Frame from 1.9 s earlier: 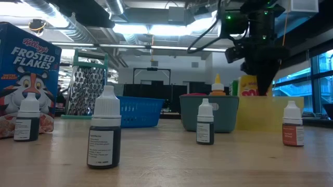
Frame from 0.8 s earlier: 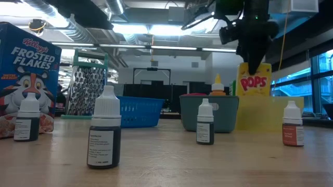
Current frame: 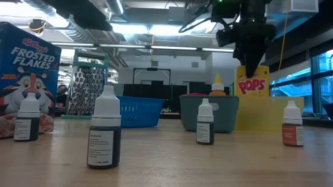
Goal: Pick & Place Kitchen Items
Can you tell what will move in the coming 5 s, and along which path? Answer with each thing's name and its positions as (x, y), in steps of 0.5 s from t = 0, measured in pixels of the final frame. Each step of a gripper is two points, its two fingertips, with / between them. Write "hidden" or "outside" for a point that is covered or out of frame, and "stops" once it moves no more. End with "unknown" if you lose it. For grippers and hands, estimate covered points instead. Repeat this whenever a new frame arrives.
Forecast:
yellow Pops cereal box: (252, 91) (251, 97) (251, 100) (251, 101) (251, 101) (252, 101) (255, 101) (256, 101) (258, 101) (261, 101) (263, 101)
robot's right gripper: (249, 78)/(245, 80) (249, 83)/(245, 85) (249, 84)/(245, 85) (248, 84)/(245, 85) (252, 84)/(248, 85) (257, 84)/(253, 85) (263, 83)/(259, 84) (269, 83)/(264, 83) (272, 82)/(267, 83) (276, 81)/(270, 83) (276, 81)/(270, 82)

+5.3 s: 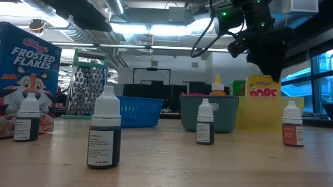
robot's left gripper: (111, 29)/(104, 21) (111, 29)/(104, 21) (111, 29)/(104, 21) (111, 29)/(104, 21) (111, 30)/(104, 21) (112, 31)/(103, 21) (132, 3)/outside (156, 12)/(149, 5) (181, 39)/(175, 36) (186, 71)/(177, 72) (190, 74)/(181, 76)
robot's right gripper: (277, 81)/(271, 82) (274, 82)/(268, 82) (282, 80)/(275, 81) (283, 80)/(275, 80) (266, 60)/(263, 63) (252, 27)/(250, 35) outside outside outside stops

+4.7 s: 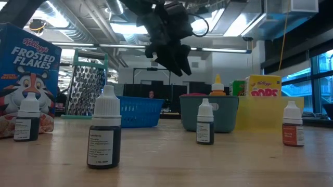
robot's left gripper: (189, 73)/(180, 75) (190, 76)/(181, 78) (190, 76)/(181, 78) (162, 58)/(156, 52) (141, 29)/(139, 19) (128, 36)/(123, 27) (123, 50)/(118, 42) (123, 49)/(118, 41) stops
robot's right gripper: outside outside outside outside outside/(210, 5) (187, 31)/(196, 41) (181, 73)/(192, 76) (185, 83)/(196, 85) (185, 94)/(196, 95) stops

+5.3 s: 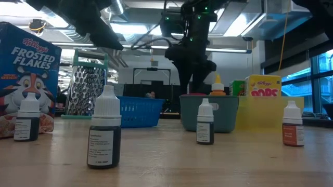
pink rectangular tin: (194, 109) (194, 109) (194, 109) (194, 109) (194, 109) (194, 109) (194, 109) (193, 109) (192, 109) (192, 108) (190, 94)
robot's right gripper: (183, 90)/(194, 92) (189, 90)/(198, 90) (187, 90)/(197, 90) (185, 89)/(198, 90) (183, 90)/(197, 90) (185, 96)/(198, 95) (184, 96)/(198, 95) (183, 103)/(197, 101) (184, 103)/(195, 101) (186, 103)/(194, 101) (185, 92)/(192, 91)

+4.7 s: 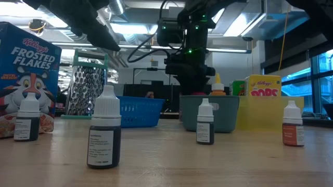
pink rectangular tin: (193, 108) (189, 84) (166, 41) (159, 32) (153, 25) (153, 25) (153, 25) (153, 25) (155, 22) (157, 18) hidden
robot's left gripper: (119, 49)/(111, 41) (120, 49)/(113, 42) (130, 34)/(125, 27) (143, 31)/(136, 19) (149, 32)/(143, 21) (152, 34)/(147, 25) (152, 33)/(148, 25) (151, 32)/(148, 26) (152, 31)/(149, 25) (156, 10)/(154, 3) outside
robot's right gripper: (186, 102)/(194, 100) (183, 77)/(190, 76) (163, 32)/(169, 36) (152, 15)/(158, 22) (152, 14)/(157, 22) (152, 14)/(157, 22) (152, 14)/(157, 22) (152, 13)/(157, 22) (157, 15)/(162, 22) (174, 6)/(179, 14) outside

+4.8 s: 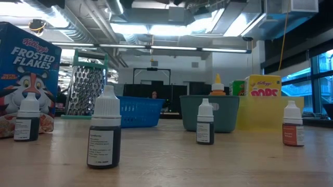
robot's right gripper: outside/(175, 4) outside outside outside outside outside outside outside outside outside outside/(172, 4)

